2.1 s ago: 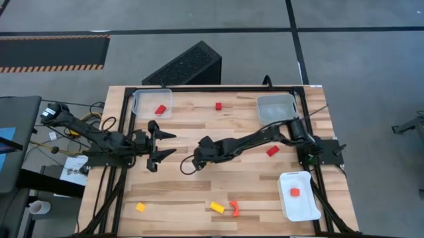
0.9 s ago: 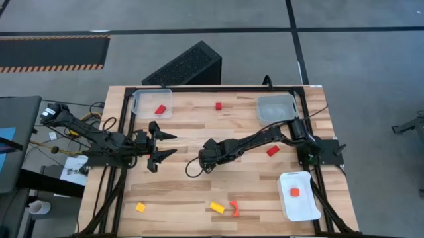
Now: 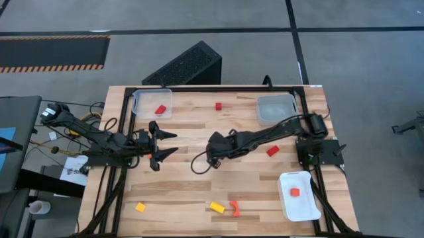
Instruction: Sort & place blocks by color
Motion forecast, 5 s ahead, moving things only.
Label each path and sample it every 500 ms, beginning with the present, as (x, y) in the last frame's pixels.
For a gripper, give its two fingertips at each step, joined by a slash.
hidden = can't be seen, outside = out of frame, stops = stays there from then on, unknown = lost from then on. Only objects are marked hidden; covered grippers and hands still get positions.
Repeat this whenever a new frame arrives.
robot's left gripper: (177, 135)/(178, 147) (177, 136)/(178, 147) (177, 134)/(178, 145) (177, 132)/(179, 143) (177, 132)/(179, 143) (177, 132)/(179, 143) (177, 134)/(180, 145) (172, 140)/(176, 149) (163, 146)/(167, 156) (152, 141)/(157, 151) (148, 140)/(154, 150)
robot's right gripper: (216, 150)/(218, 147) (233, 132)/(236, 130) (264, 107)/(268, 106) (265, 115)/(269, 114) (263, 115)/(269, 114) (264, 110)/(271, 108) (252, 128)/(256, 124) (247, 153)/(249, 149) (249, 157)/(251, 152) (249, 157)/(251, 153) (250, 160)/(251, 156)

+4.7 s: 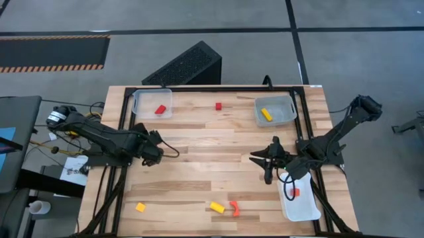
orange triangular block: hidden (152, 153) (153, 153) (154, 153) hidden (198, 152) (210, 152) (220, 160) (225, 161) (228, 162) (229, 162)
robot's left gripper: (150, 138)/(155, 148) (148, 143)/(155, 153) (144, 148)/(152, 160) (150, 153)/(154, 161) (152, 153)/(155, 159) (191, 152)/(192, 156) (214, 151)/(214, 155) (226, 160)/(225, 165) (231, 161)/(230, 165) stops
robot's right gripper: (249, 159)/(251, 154) (250, 160)/(251, 156) (250, 161)/(251, 156) (251, 162)/(252, 157) (250, 161)/(251, 156) (248, 151)/(249, 147) (237, 148)/(239, 142) (221, 157)/(225, 143) (217, 159)/(220, 146) (221, 161)/(222, 155) (221, 165)/(222, 155)

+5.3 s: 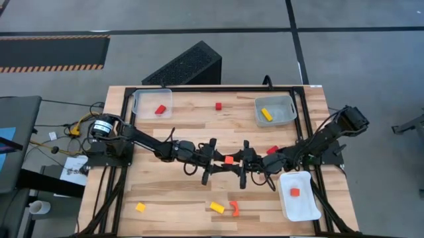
orange triangular block: (229, 162) (235, 159) (261, 176) (286, 191) (297, 195) hidden hidden hidden (291, 206) stops
robot's right gripper: (221, 163)/(222, 157) (227, 162)/(228, 157) (253, 168)/(254, 165) (279, 199)/(282, 196) (292, 192)/(297, 189) (287, 200)/(292, 197) (289, 202)/(294, 198) (294, 205)/(299, 200) (294, 207)/(302, 200) (298, 209)/(306, 202) (290, 192)/(299, 185)

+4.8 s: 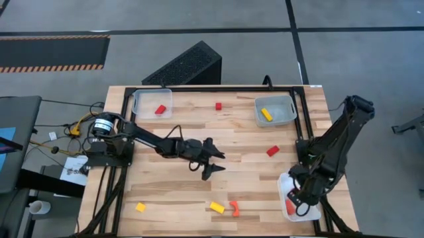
red cube: (219, 106) (219, 106) (219, 106) (219, 106) (219, 106) (219, 106) (219, 106) (219, 106) (213, 103) (202, 99) hidden
robot's left gripper: (226, 158)/(226, 168) (225, 158)/(226, 168) (222, 152)/(223, 162) (214, 124)/(218, 134) (212, 107)/(215, 117) (215, 101)/(217, 113) (218, 102)/(220, 115) (218, 106)/(219, 110) (214, 103)/(214, 107) (193, 96)/(194, 100) (152, 97)/(155, 99)
robot's right gripper: (298, 199)/(307, 193) (283, 186)/(290, 179) (273, 176)/(280, 168) (265, 168)/(272, 161) (258, 165)/(263, 156) (257, 165)/(262, 156) (257, 166)/(262, 156) (257, 166)/(262, 156) (256, 166)/(261, 156) (256, 166)/(260, 157) (252, 167)/(257, 157)

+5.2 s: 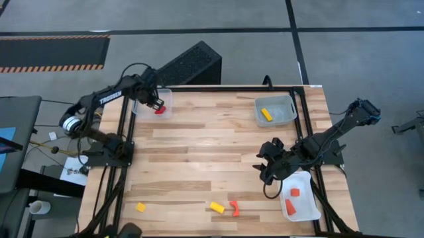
yellow cylinder block: (217, 207) (217, 207) (217, 207) (217, 207) (217, 207) (217, 207) (217, 207) hidden hidden hidden (235, 159)
robot's left gripper: (148, 101)/(151, 103) (149, 102)/(156, 106) (161, 91)/(169, 97) (180, 99)/(184, 110) (188, 125)/(188, 136) (184, 131)/(186, 142) (184, 132)/(186, 143) (185, 134)/(187, 146) stops
robot's right gripper: (252, 166)/(256, 156) (252, 166)/(256, 156) (241, 173)/(244, 162) (229, 187)/(232, 176) (219, 204)/(221, 192) (218, 208)/(221, 198) (214, 214)/(217, 202) (218, 212)/(222, 201) (221, 209)/(223, 200) (224, 204)/(225, 199) (229, 167)/(232, 163)

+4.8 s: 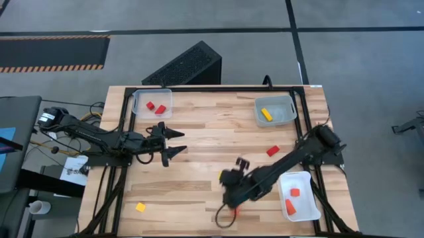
yellow cylinder block: (225, 177) (250, 132) hidden hidden hidden (266, 117) stops
robot's left gripper: (185, 135)/(187, 146) (185, 135)/(187, 147) (185, 135)/(187, 147) (185, 136)/(187, 147) (185, 136)/(187, 148) (182, 149)/(183, 160) (181, 146)/(183, 157) (189, 144)/(192, 156) (201, 155)/(199, 170) stops
robot's right gripper: (225, 181)/(227, 176) (245, 137)/(248, 134) (266, 117)/(271, 116) (265, 120)/(273, 117) (261, 120)/(268, 116) (251, 137)/(255, 131) (248, 152)/(251, 144) (245, 170)/(246, 163) (235, 196)/(235, 190) (233, 208)/(234, 200) (235, 203)/(237, 197)

